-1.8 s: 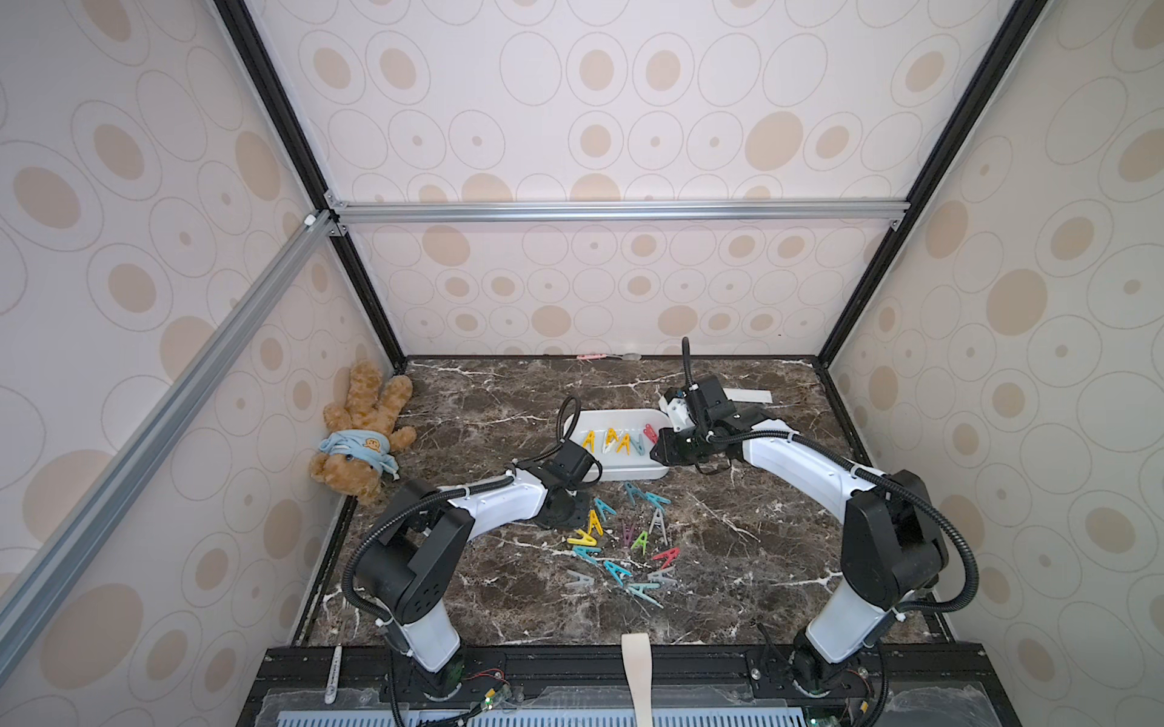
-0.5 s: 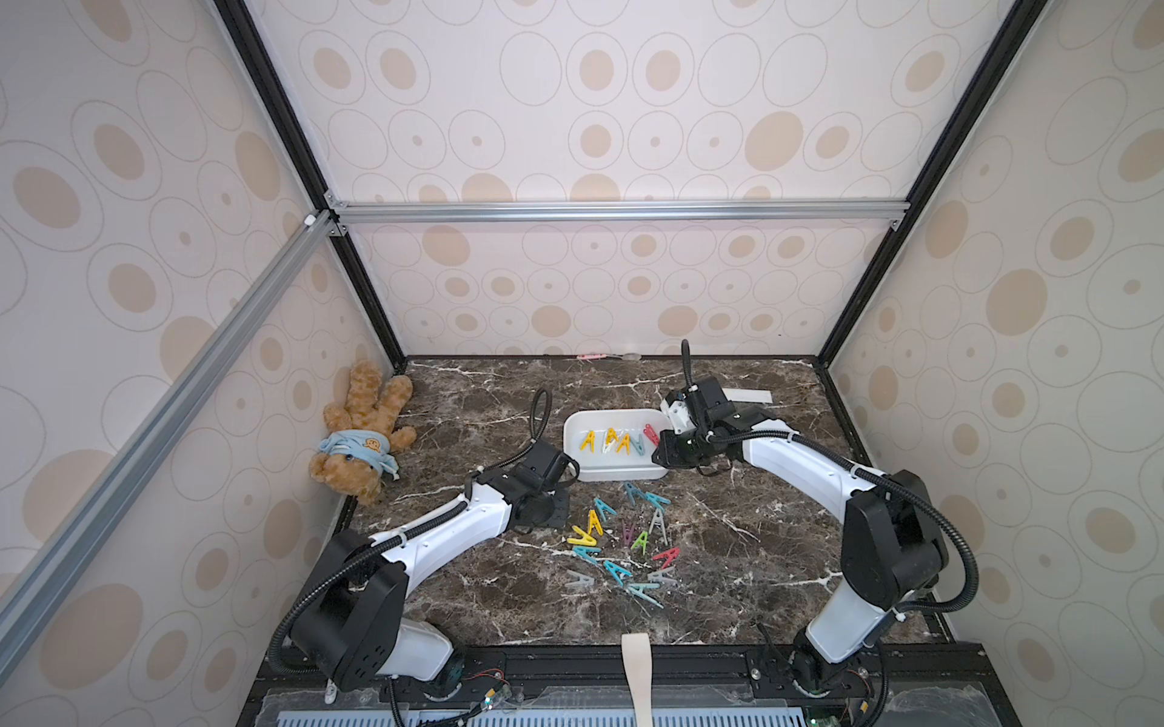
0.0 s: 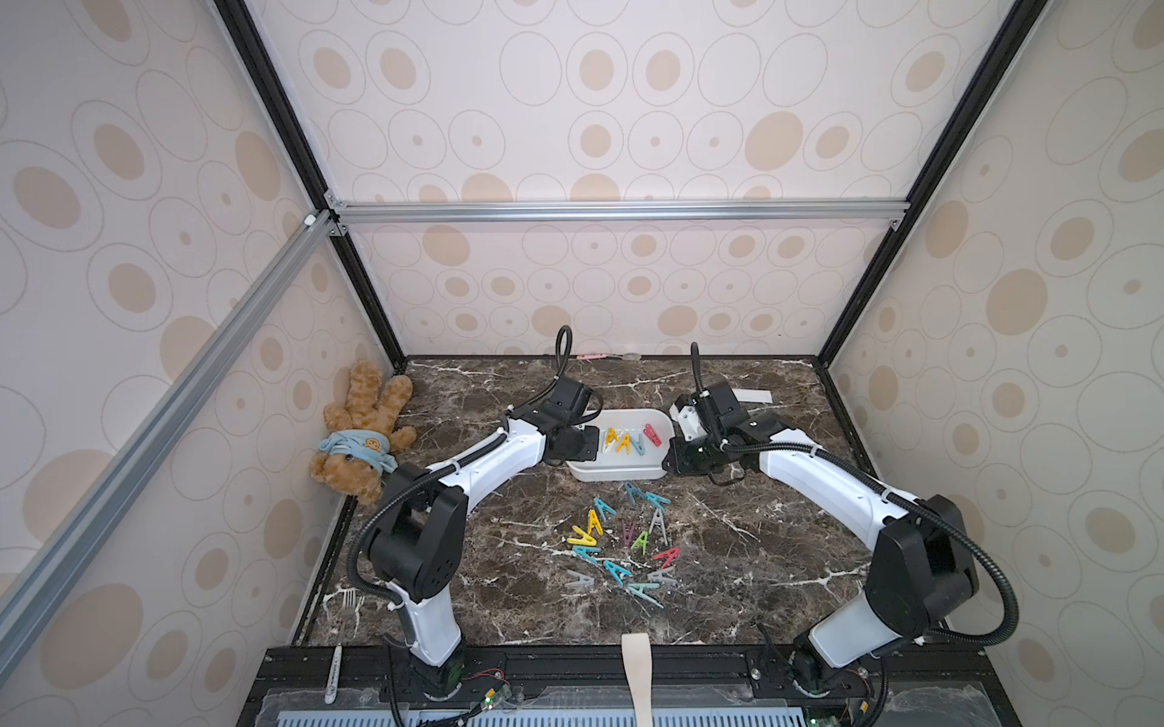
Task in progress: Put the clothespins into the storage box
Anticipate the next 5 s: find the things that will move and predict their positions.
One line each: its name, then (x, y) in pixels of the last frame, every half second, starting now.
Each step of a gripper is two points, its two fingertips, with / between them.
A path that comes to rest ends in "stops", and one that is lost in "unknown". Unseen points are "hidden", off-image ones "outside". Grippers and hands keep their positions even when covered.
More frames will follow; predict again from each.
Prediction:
pale teal clothespin: (642, 593) (642, 593) (642, 593) (642, 593) hidden hidden hidden hidden (630, 448) hidden (629, 438)
robot's left gripper: (585, 448)/(586, 448) (600, 441)/(601, 441) (598, 434)/(607, 435) (577, 447)/(590, 448) (561, 458)/(576, 459) (558, 463)/(574, 464) (558, 463)/(574, 465) (551, 466)/(568, 466) (542, 460)/(558, 459) (538, 472)/(556, 470) (538, 487)/(561, 486)
robot's right gripper: (662, 463)/(668, 463) (670, 486)/(677, 485) (669, 486)/(676, 485) (652, 531)/(662, 527) (636, 608)/(649, 597) (640, 612)/(651, 602) (644, 606)/(646, 604) (628, 589)/(629, 588) (629, 452)/(629, 452) (628, 438)/(628, 438) (627, 439)/(634, 439)

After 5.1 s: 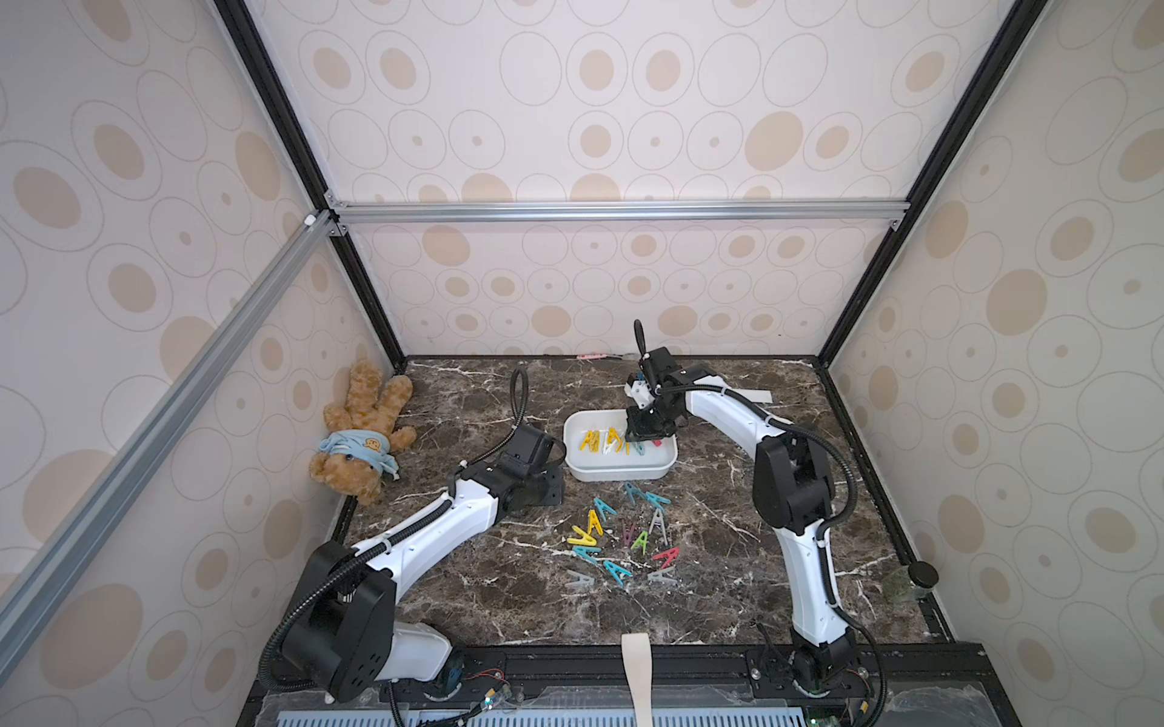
robot's left gripper: (540, 487)/(562, 485) (554, 500)/(574, 501) (568, 530)/(587, 533) (571, 534)/(588, 536) (577, 532)/(593, 533) (575, 531)/(593, 537) (578, 535)/(592, 541) (582, 539)/(588, 542) (582, 535)/(583, 536) (592, 486)/(594, 487) (605, 445)/(606, 445)
robot's right gripper: (627, 435)/(635, 434) (632, 442)/(641, 440) (634, 472)/(643, 470) (636, 478)/(645, 476) (638, 481)/(647, 479) (639, 480)/(648, 478) (640, 479)/(649, 477) (641, 480)/(650, 478) (640, 478)/(649, 476) (647, 475)/(656, 472) (660, 474)/(670, 471)

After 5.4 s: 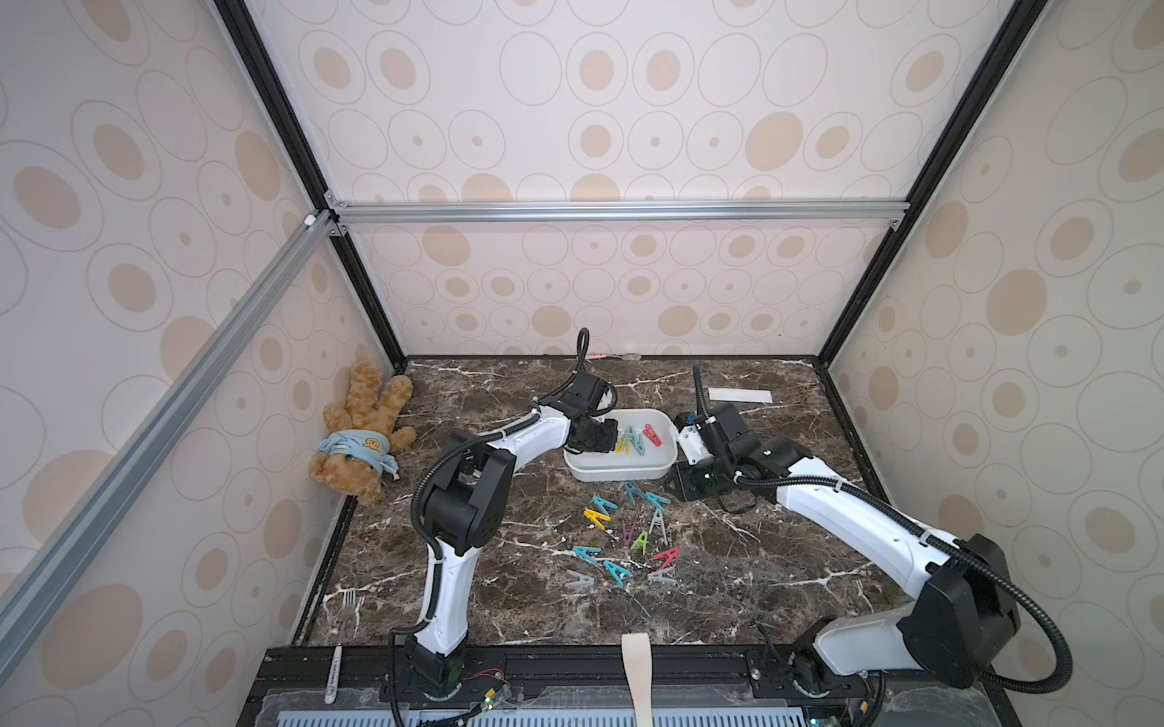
robot's left gripper: (608, 442)/(614, 443) (606, 433)/(620, 433) (577, 455)/(597, 456) (559, 463)/(581, 464) stops
robot's right gripper: (663, 484)/(674, 482) (663, 485)/(674, 482) (649, 531)/(666, 521) (651, 581)/(668, 566) (649, 581)/(662, 568) (651, 579)/(663, 568) (658, 583)/(671, 573) (656, 584)/(666, 576) (656, 588)/(668, 579) (656, 589)/(662, 584) (658, 590)/(658, 589)

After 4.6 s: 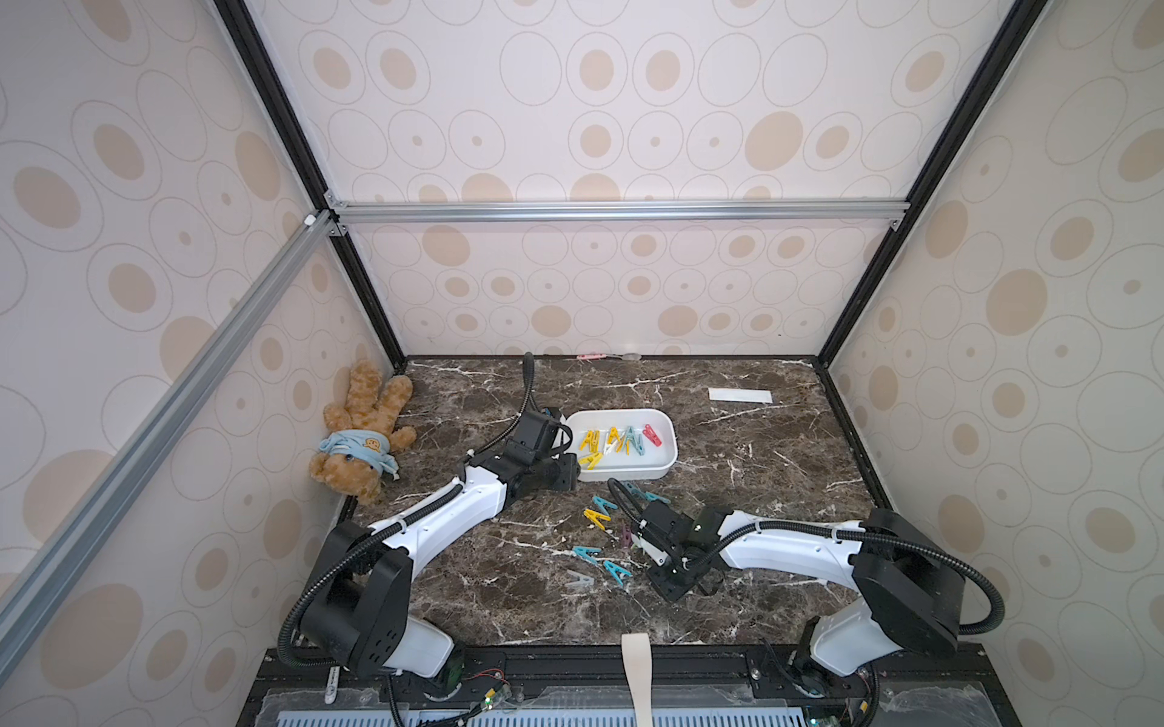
robot's left gripper: (556, 468)/(578, 470) (548, 463)/(570, 464) (539, 480)/(562, 480) (537, 488)/(559, 486) (544, 496)/(566, 495) (567, 522)/(588, 525) (573, 562)/(593, 563) (567, 568)/(588, 574) (571, 572)/(589, 581) (576, 577)/(591, 586) (571, 580)/(590, 591)
robot's right gripper: (658, 590)/(660, 587) (648, 576)/(649, 575) (631, 456)/(631, 456) (637, 443)/(637, 443) (636, 441)/(642, 441) (644, 429)/(651, 428) (646, 462)/(653, 460) stops

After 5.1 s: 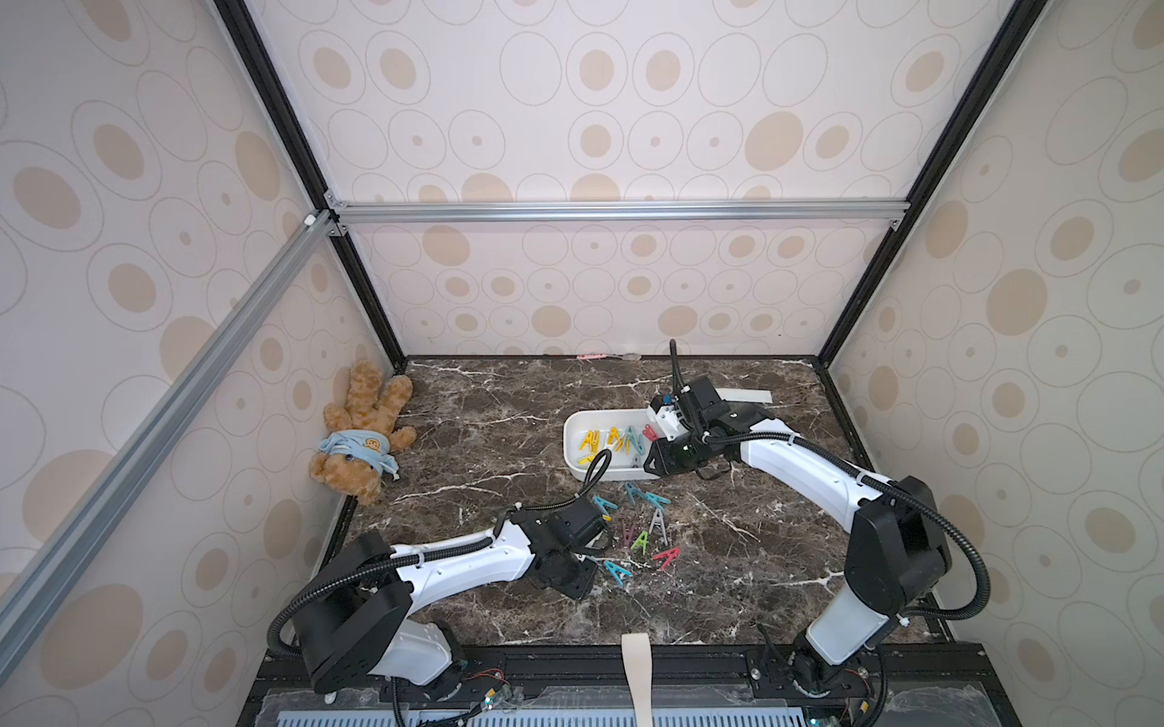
robot's left gripper: (571, 582)/(590, 592) (578, 591)/(594, 601) (588, 593)/(591, 595) (596, 574)/(596, 574) (614, 460)/(615, 460) (611, 449)/(612, 449) (602, 438)/(613, 439) (593, 425)/(606, 426) (572, 455)/(587, 456) (570, 453)/(585, 454) (565, 461)/(579, 461)
robot's right gripper: (644, 466)/(653, 464) (644, 467)/(653, 465) (644, 467)/(653, 465) (649, 462)/(658, 460) (668, 486)/(677, 484) (670, 519)/(681, 518) (662, 522)/(674, 520) (658, 527)/(672, 523) (657, 536)/(668, 533) (662, 535)/(662, 535) (667, 523)/(667, 523)

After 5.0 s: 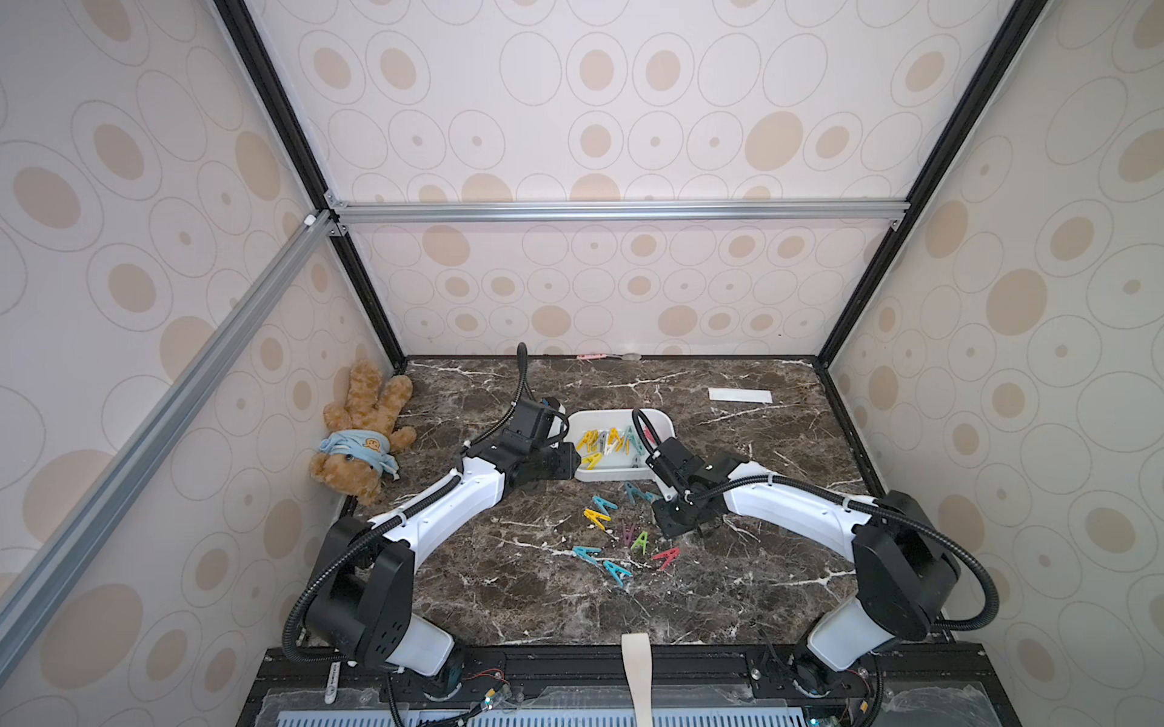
robot's left gripper: (565, 461)/(579, 461) (547, 469)/(563, 468) (544, 489)/(561, 487) (545, 510)/(566, 508) (576, 552)/(597, 552) (583, 567)/(599, 565) (580, 561)/(595, 559) (583, 555)/(589, 554) (580, 555)/(581, 555) (591, 500)/(592, 500) (599, 437)/(600, 437)
robot's right gripper: (667, 523)/(667, 523) (638, 445)/(638, 445) (647, 455)/(647, 455) (638, 445)/(647, 443) (648, 465)/(658, 462) (642, 469)/(652, 466) (642, 470)/(651, 467) (642, 470)/(651, 467) (641, 466)/(650, 464) (657, 472)/(667, 470) (682, 486)/(694, 485)

